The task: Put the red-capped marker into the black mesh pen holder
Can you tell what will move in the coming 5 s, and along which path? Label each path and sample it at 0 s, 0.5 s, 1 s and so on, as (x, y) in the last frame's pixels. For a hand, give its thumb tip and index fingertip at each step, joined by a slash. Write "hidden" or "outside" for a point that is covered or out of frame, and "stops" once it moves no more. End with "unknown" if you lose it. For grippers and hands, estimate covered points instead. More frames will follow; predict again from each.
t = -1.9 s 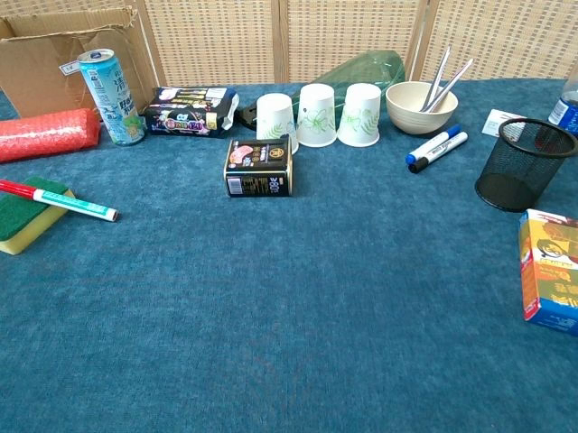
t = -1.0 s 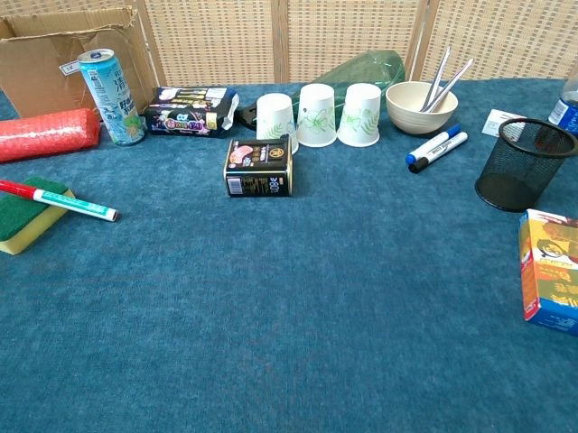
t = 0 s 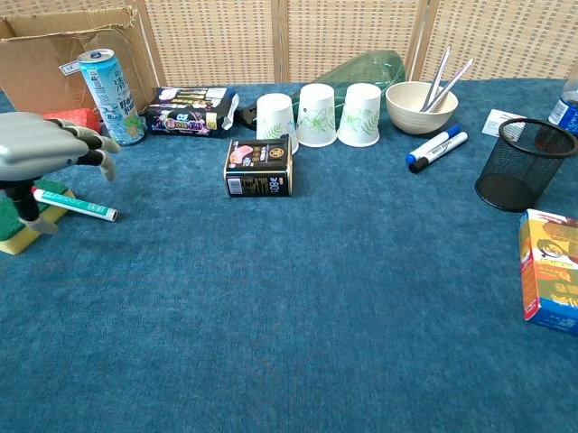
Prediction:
red-capped marker: (58, 200) (58, 200) (58, 200) (58, 200) (58, 199) (56, 196) (51, 192) (49, 188) (45, 171) (28, 140) (16, 122)
left robot hand: (55, 230)/(111, 178) (66, 223)/(112, 177) (71, 229)/(110, 190) (79, 224)/(103, 200) (80, 221)/(93, 204) (76, 215)/(86, 200) (77, 207)/(77, 194) (80, 201)/(75, 186) (80, 182)/(72, 166) (65, 154)/(50, 140) (55, 139)/(36, 124)

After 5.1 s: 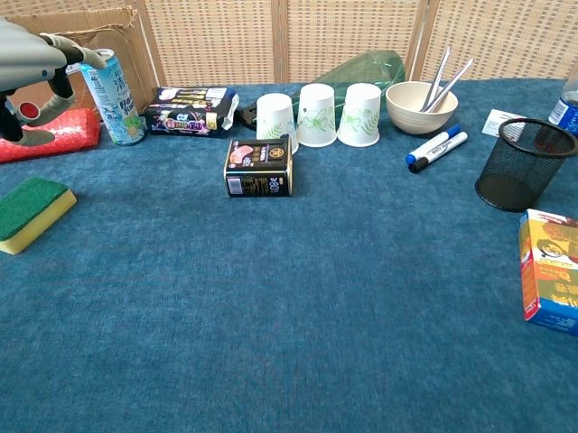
red-capped marker: (14, 119) (13, 98) (16, 103) (16, 104) (9, 98) (5, 94) (3, 87) (1, 78) (0, 71) stops
black mesh pen holder: (523, 165) (523, 165) (523, 165) (523, 165) (522, 163) (512, 157) (457, 146) (353, 179) (277, 221) (245, 240) (214, 242)
left robot hand: (53, 137)/(33, 122) (56, 117)/(34, 101) (59, 120)/(37, 104) (57, 121)/(35, 106) (50, 117)/(27, 101) (46, 113)/(23, 97) (43, 106)/(18, 90) (40, 98)/(13, 80) (38, 91)/(9, 72) (37, 90)/(7, 71) (34, 87)/(4, 67)
right robot hand: outside outside outside (550, 171)/(556, 111) (529, 168)/(539, 113) (521, 163)/(523, 122) (473, 160)/(464, 104) (371, 203)/(350, 129) (290, 247)/(271, 170) (253, 262)/(242, 190) (220, 262)/(212, 186)

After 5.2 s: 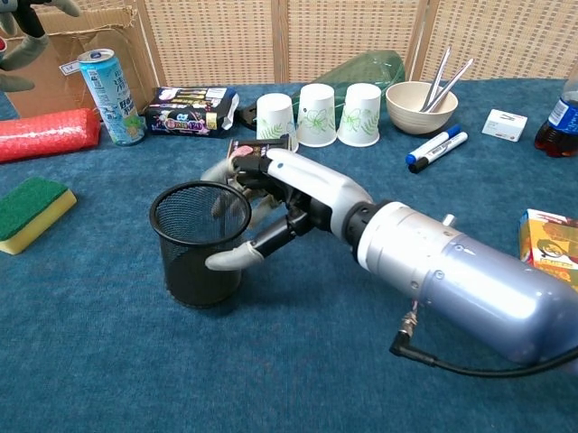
red-capped marker: (0, 66) hidden (11, 63) (29, 60) (94, 73) (174, 97) (263, 114) (231, 123) (220, 196) (221, 240) (220, 239)
left robot hand: (33, 86)/(3, 66) (32, 78)/(1, 59) (48, 76)/(17, 56) (76, 71)/(45, 52) (137, 80)/(108, 62) (215, 98)/(188, 79) (311, 116)/(282, 95) (286, 131)/(252, 106) (249, 173)/(225, 156) (211, 172)/(189, 157) (177, 139)/(150, 123)
right robot hand: (207, 262)/(201, 184) (265, 229)/(259, 117) (458, 150)/(452, 57) outside outside outside outside outside outside outside outside

